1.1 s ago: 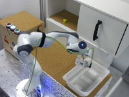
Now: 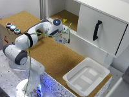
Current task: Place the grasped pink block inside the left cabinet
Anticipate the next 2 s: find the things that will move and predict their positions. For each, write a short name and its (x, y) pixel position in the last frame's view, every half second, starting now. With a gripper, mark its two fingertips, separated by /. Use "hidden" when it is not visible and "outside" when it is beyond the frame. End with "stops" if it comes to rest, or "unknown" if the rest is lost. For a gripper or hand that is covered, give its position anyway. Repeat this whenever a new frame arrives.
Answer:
robot gripper: (63, 36)/(56, 33) (60, 31)/(54, 28) (60, 25)/(54, 22) (65, 23)/(58, 20) (68, 23)/(61, 20)

